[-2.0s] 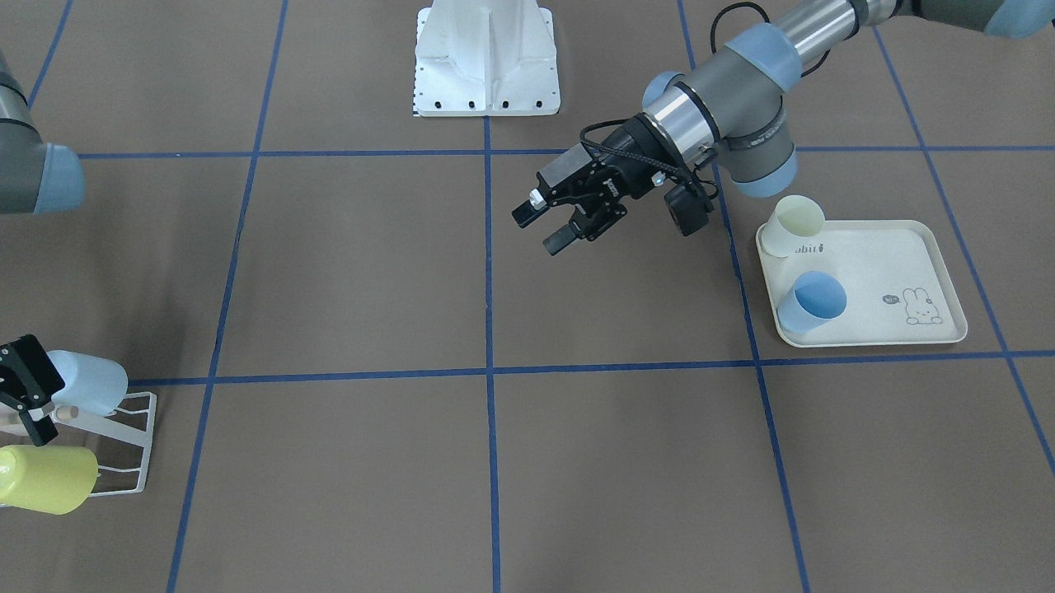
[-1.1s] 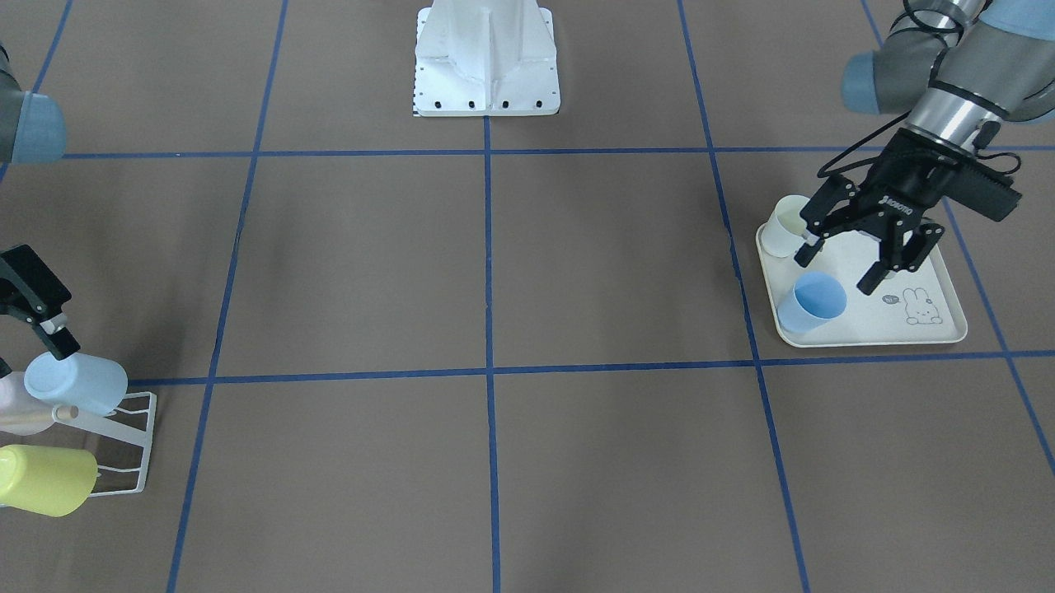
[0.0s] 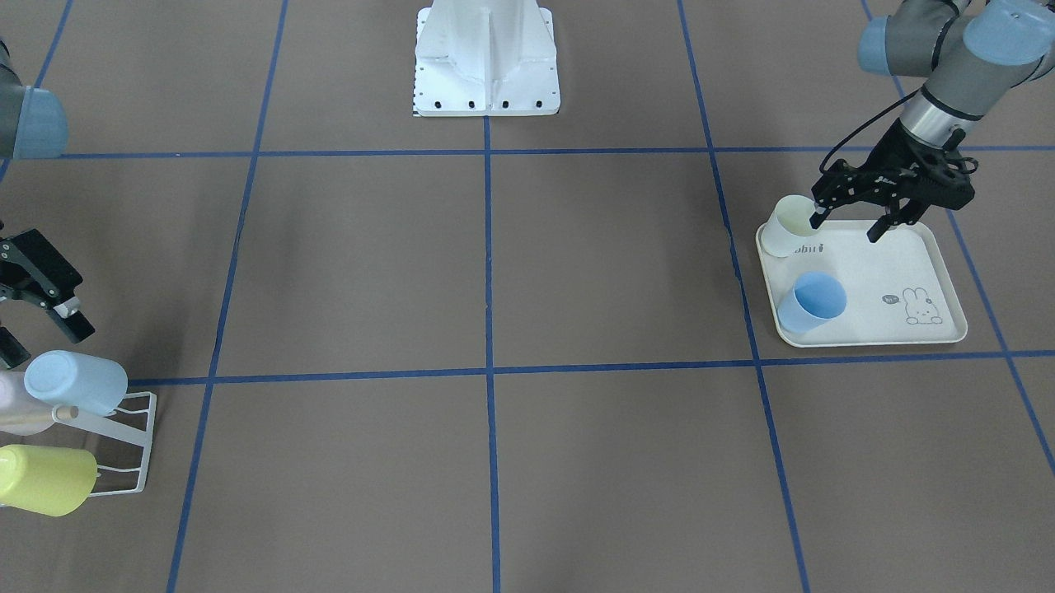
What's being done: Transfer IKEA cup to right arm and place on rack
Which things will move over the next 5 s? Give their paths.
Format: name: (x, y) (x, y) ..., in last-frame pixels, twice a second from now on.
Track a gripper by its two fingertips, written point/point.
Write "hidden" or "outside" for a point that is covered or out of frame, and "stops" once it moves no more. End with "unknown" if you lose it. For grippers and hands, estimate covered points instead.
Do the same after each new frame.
white cup: (791, 226) (791, 226) (788, 224) (778, 217) (725, 219) (642, 225) (587, 223) (532, 220) (492, 208) (464, 187) (447, 173)
robot's left gripper: (869, 240)/(815, 227) (847, 241)/(797, 228) (819, 239)/(807, 235) (810, 219)/(809, 219) (762, 227)/(761, 226) (662, 231)/(661, 231) (589, 234)/(588, 233) (541, 234)/(541, 233) (510, 218)/(510, 217) (487, 199)/(486, 198) (468, 184)/(468, 183)
robot's right gripper: (91, 337)/(30, 362) (92, 337)/(31, 361) (92, 337)/(32, 361) (94, 336)/(34, 360) (128, 334)/(77, 356) (236, 308)/(210, 320) (347, 238)/(337, 248) (397, 183)/(400, 196) (407, 173)/(419, 186) stops

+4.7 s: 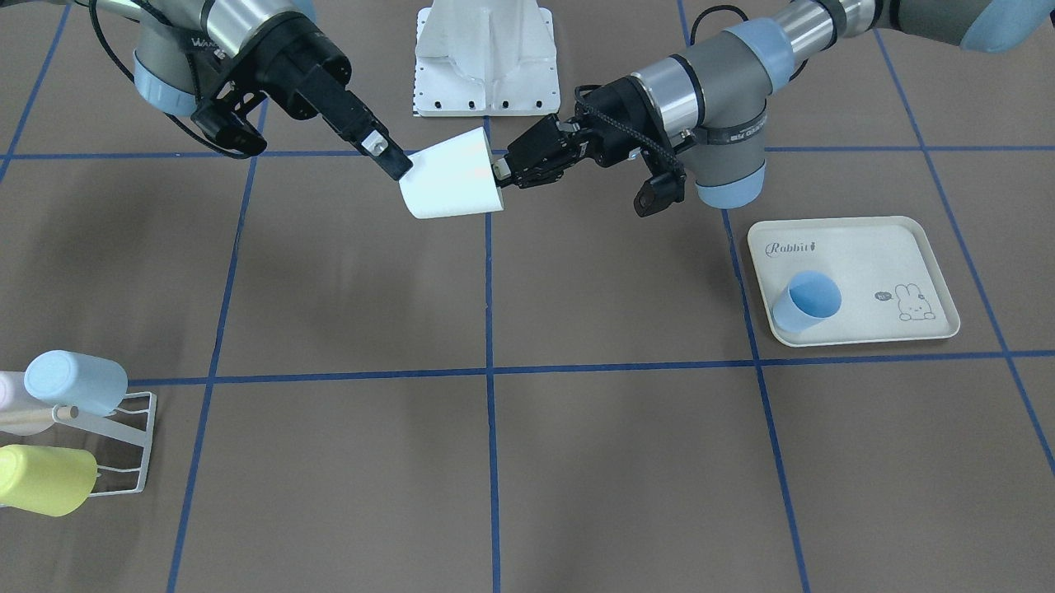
white cup: (450, 176) (443, 171) (438, 166) (437, 165) (435, 163) (315, 256) (183, 349) (40, 430) hidden hidden hidden
robot's left gripper: (474, 188)/(474, 187) (464, 181)/(464, 180) (459, 177)/(459, 176) (458, 179)/(457, 177) (473, 190)/(465, 167) (492, 200)/(483, 175) (496, 204)/(487, 180) stops
robot's right gripper: (407, 173)/(420, 186) (406, 174)/(419, 187) (407, 180)/(419, 191) (411, 187)/(419, 195) (408, 187)/(416, 194) (313, 251)/(323, 258) (168, 353)/(151, 361) outside outside outside outside

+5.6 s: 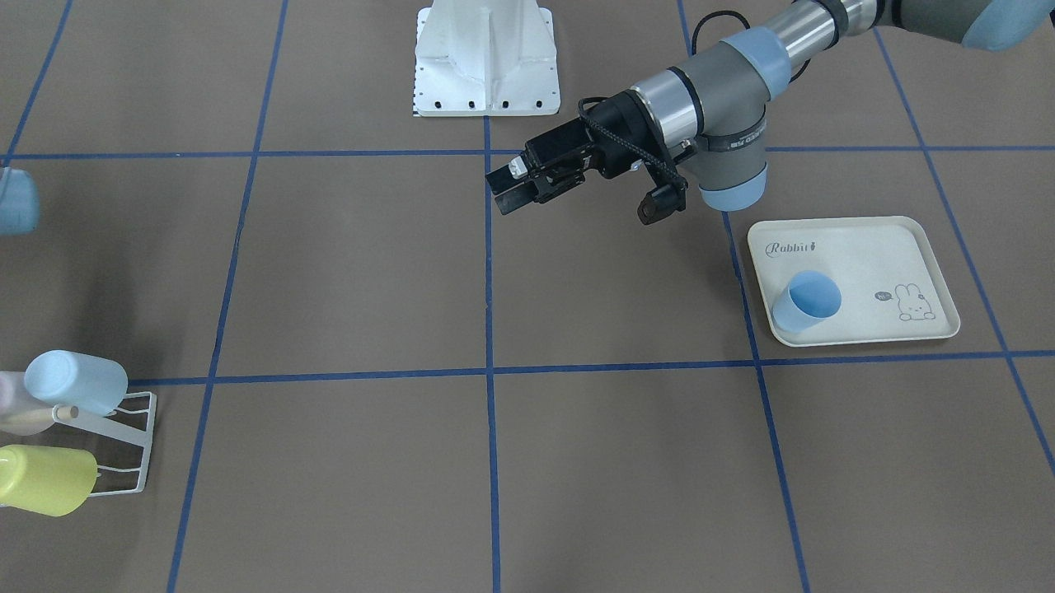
robot's left gripper: (497, 208)/(489, 186) (497, 208)/(488, 186) (497, 206)/(488, 184) (497, 206)/(488, 184) (497, 206)/(489, 184) (539, 232)/(527, 205) (734, 301)/(711, 269) (899, 360)/(845, 336) (928, 350)/(868, 338) (881, 311)/(828, 300) (853, 300)/(806, 290)
robot's right gripper: outside outside outside outside outside outside (67, 426)/(2, 433) (156, 356)/(105, 368) (194, 328)/(148, 341) (213, 317)/(166, 332) (216, 313)/(170, 328)

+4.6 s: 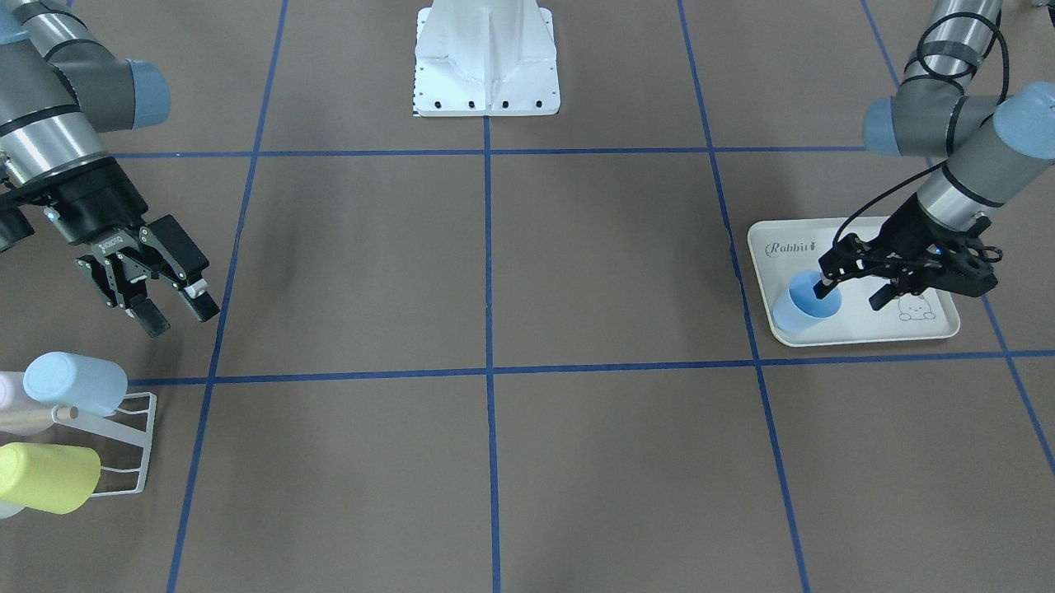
blue cup: (806, 301) (804, 300) (802, 298) (755, 286) (645, 259) (541, 232) (489, 202) (441, 174) (437, 163) (430, 155) (425, 152)
robot's left gripper: (870, 306)/(818, 295) (851, 300)/(805, 291) (830, 303)/(816, 300) (829, 300)/(828, 300) (764, 289)/(762, 288) (557, 237)/(556, 236) (479, 199)/(479, 198) (459, 188)/(459, 187) (454, 176)/(454, 175) (449, 170)/(449, 169) (442, 164)/(442, 163)
robot's right gripper: (215, 316)/(168, 330) (217, 313)/(170, 327) (218, 308)/(172, 323) (222, 299)/(176, 316) (247, 273)/(215, 288) (309, 230)/(298, 239) (379, 196)/(380, 200) (395, 173)/(404, 178) (387, 176)/(403, 177) stops

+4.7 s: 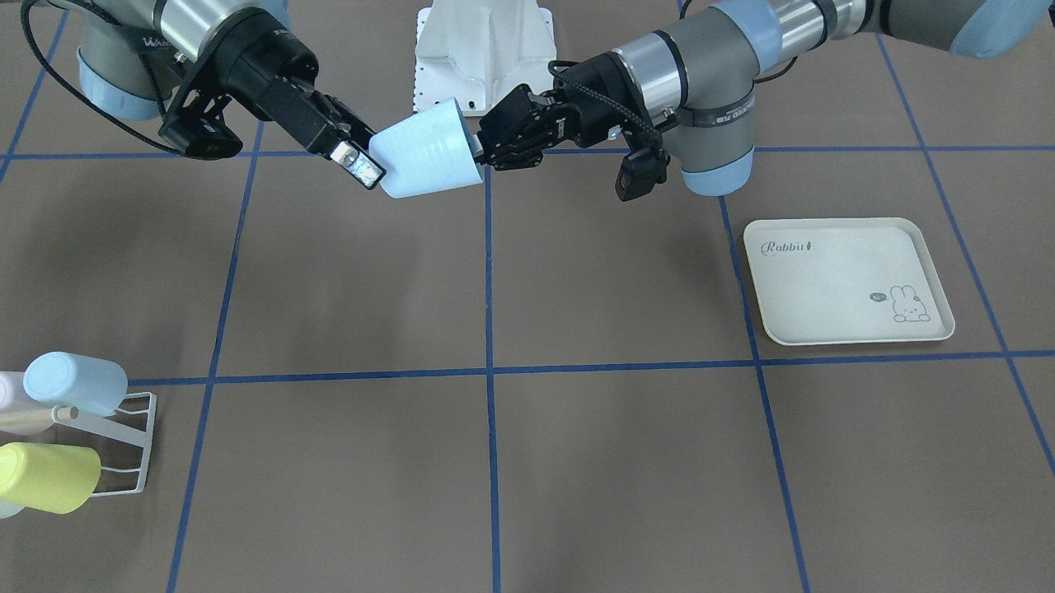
blue cup: (427, 152) (424, 152) (422, 152) (421, 153) (411, 160) (395, 172) hidden hidden hidden hidden hidden
robot's left gripper: (445, 167)/(445, 166) (442, 165)/(441, 164) (440, 167)/(439, 166) (437, 168)/(437, 167) (438, 171)/(438, 170) (453, 185)/(442, 160) (473, 199)/(458, 164) (481, 206)/(466, 174) (483, 211)/(468, 180) (487, 214)/(471, 185) (489, 215)/(473, 187)
robot's right gripper: (383, 181)/(403, 179) (383, 180)/(404, 178) (384, 180)/(405, 177) (386, 178)/(406, 176) (395, 184)/(408, 182) (390, 188)/(402, 187) (266, 265)/(272, 271) (37, 418)/(12, 419) outside outside outside

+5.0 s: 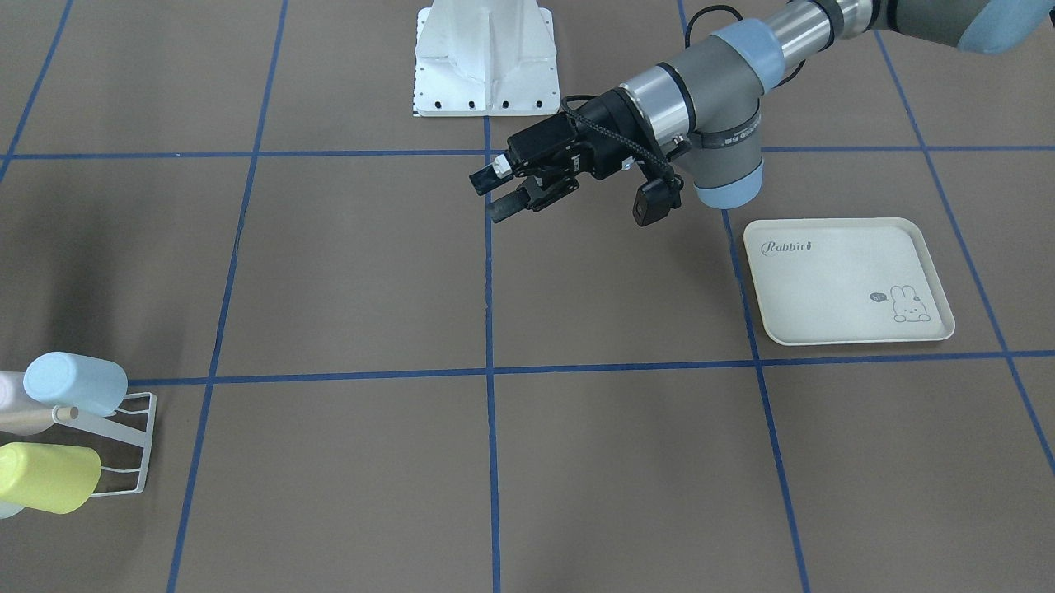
robot's left gripper: (489, 215)/(473, 187) (489, 216)/(474, 187) (489, 216)/(474, 187) (489, 216)/(474, 188) (489, 216)/(474, 188) (488, 214)/(473, 185) (495, 221)/(478, 189) (590, 287)/(556, 250) (810, 356)/(755, 321) (1047, 376)/(960, 349) outside

